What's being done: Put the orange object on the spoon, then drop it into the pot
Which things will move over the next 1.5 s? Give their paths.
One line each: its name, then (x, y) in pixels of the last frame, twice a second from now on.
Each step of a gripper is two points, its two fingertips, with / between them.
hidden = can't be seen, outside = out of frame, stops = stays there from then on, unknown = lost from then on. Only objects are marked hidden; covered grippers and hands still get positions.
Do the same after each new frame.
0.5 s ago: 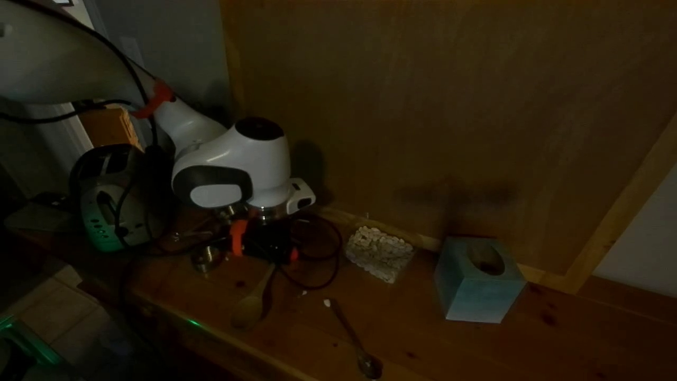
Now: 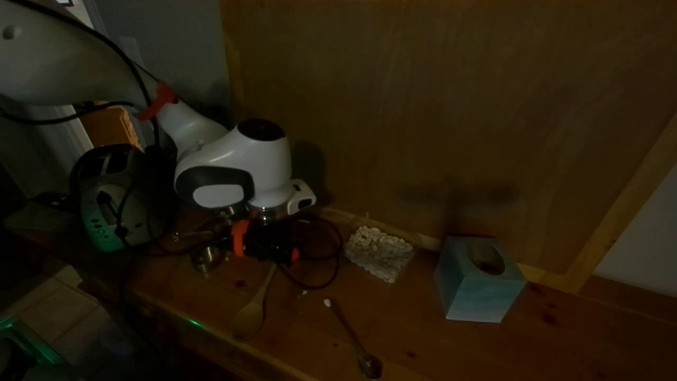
gripper: (289, 265)/(264, 259) (278, 237)/(239, 233) (247, 206)/(204, 202) unknown

